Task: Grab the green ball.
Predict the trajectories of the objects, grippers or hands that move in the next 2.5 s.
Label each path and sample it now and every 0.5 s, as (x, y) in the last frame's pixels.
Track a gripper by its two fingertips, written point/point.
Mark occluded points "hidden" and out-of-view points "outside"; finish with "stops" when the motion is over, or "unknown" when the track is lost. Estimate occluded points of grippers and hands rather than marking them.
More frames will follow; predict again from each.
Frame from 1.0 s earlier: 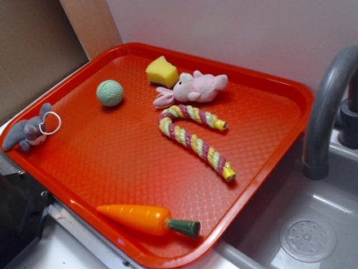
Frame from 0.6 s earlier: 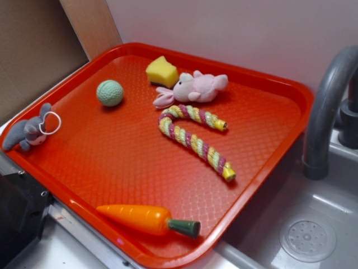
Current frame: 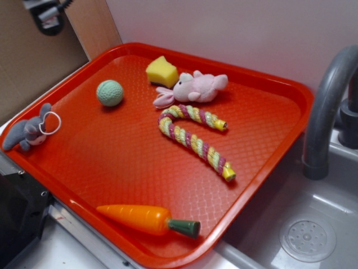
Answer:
green ball: (110, 93) (110, 93) (110, 93) (110, 91) (112, 83) (113, 76)
robot's right gripper: outside/(58, 24) (92, 11)/(90, 47) (117, 52)/(113, 81) (114, 74)/(107, 101) (118, 98)/(116, 116) (116, 88)/(120, 102)

